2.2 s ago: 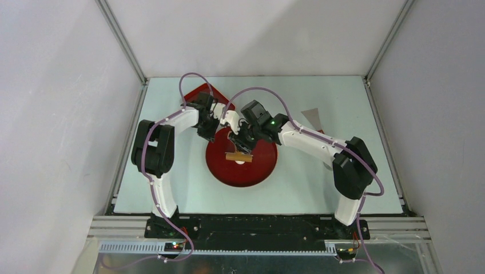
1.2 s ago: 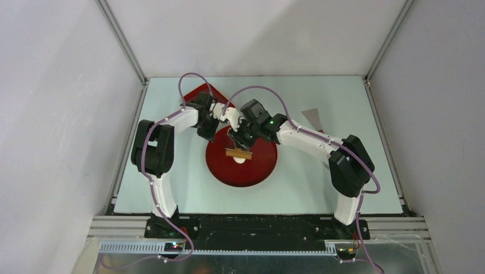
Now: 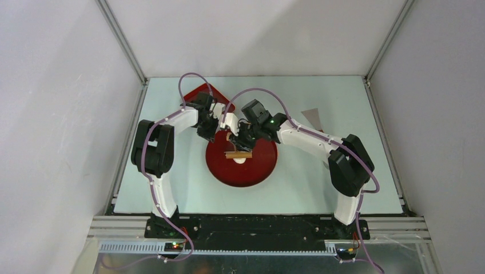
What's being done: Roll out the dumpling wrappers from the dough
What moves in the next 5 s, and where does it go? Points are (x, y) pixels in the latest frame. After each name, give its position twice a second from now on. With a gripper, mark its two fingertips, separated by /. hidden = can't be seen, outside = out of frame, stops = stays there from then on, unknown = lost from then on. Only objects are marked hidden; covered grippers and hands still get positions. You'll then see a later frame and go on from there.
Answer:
wooden dough roller: (237, 151) (236, 153) (239, 161) (240, 153) (239, 146) (240, 146) (246, 141) (247, 141) (242, 145) (237, 152) (237, 158)
right gripper: (233, 143)/(240, 145) (233, 145)/(240, 146) (236, 151)/(243, 152) (238, 144)/(244, 146) (238, 137)/(244, 140) (239, 136)/(246, 138) (245, 133)/(251, 136) (244, 135)/(250, 137) (238, 140)/(245, 142) (233, 146)/(239, 147) (234, 150)/(240, 151)

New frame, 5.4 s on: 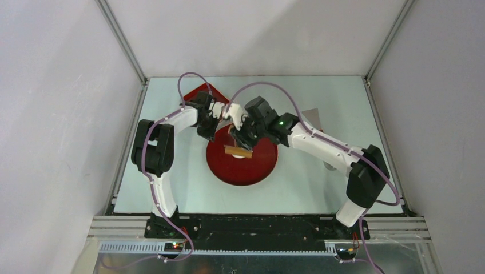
wooden dough roller: (238, 148) (244, 135) (243, 140) (242, 145) (239, 149) (239, 145) (241, 137) (242, 144) (245, 142) (250, 139) (252, 139)
right gripper: (236, 140)/(242, 142) (245, 125)/(251, 128) (245, 130)/(251, 133) (244, 134)/(250, 138) (241, 139)/(247, 142) (242, 136)/(247, 139) (245, 128)/(250, 131) (245, 134)/(250, 138) (248, 132)/(254, 136) (254, 129)/(259, 133) (253, 129)/(259, 133)

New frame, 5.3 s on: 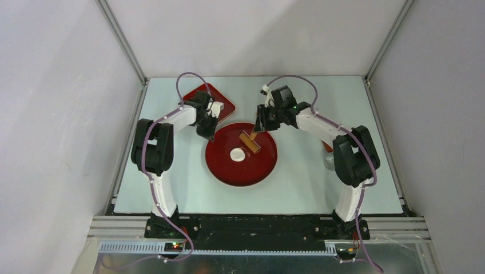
wooden dough roller: (252, 139) (243, 132) (238, 143) (236, 146) (235, 148) (232, 152) (234, 153) (239, 151) (239, 155) (242, 144) (246, 136)
white dough piece: (237, 154) (237, 154) (237, 154) (237, 154) (237, 154) (237, 154) (237, 154) (237, 154) (236, 154) (239, 147) (243, 140)
right gripper: (253, 129)/(259, 132) (243, 124)/(249, 127) (238, 133)/(244, 137) (238, 137)/(244, 140) (236, 138)/(243, 141) (234, 143)/(240, 146) (236, 144)/(242, 147) (241, 142)/(247, 145) (241, 145)/(247, 148) (243, 134)/(250, 137) (247, 127)/(253, 129)

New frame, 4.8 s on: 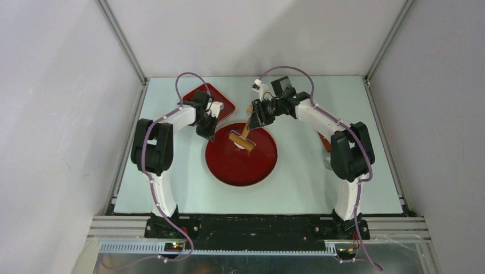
wooden dough roller: (245, 135) (247, 138) (249, 118) (248, 126) (244, 134) (239, 153) (247, 124) (245, 138) (244, 146) (248, 123) (246, 135)
right gripper: (246, 125)/(252, 128) (248, 129)/(254, 131) (250, 109)/(256, 112) (249, 118)/(255, 120) (244, 127)/(250, 129) (239, 143)/(245, 145) (246, 115)/(252, 117) (244, 127)/(251, 129) (242, 135)/(249, 136) (247, 113)/(253, 115) (245, 124)/(251, 126)

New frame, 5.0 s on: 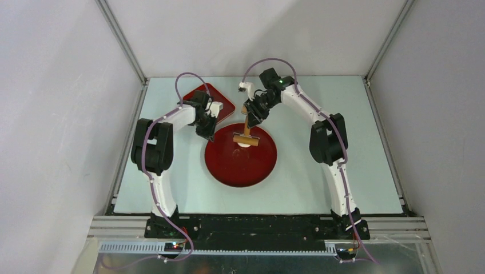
wooden dough roller: (246, 133) (244, 151) (247, 123) (249, 127) (248, 129) (247, 138) (245, 140) (244, 129) (244, 141) (249, 129) (249, 128)
right gripper: (246, 123)/(252, 124) (243, 140)/(249, 141) (247, 113)/(253, 114) (248, 118)/(254, 119) (247, 120)/(253, 122) (246, 129)/(252, 130) (243, 131)/(249, 132) (243, 119)/(249, 120) (243, 130)/(249, 131) (248, 119)/(254, 121) (248, 118)/(254, 120)

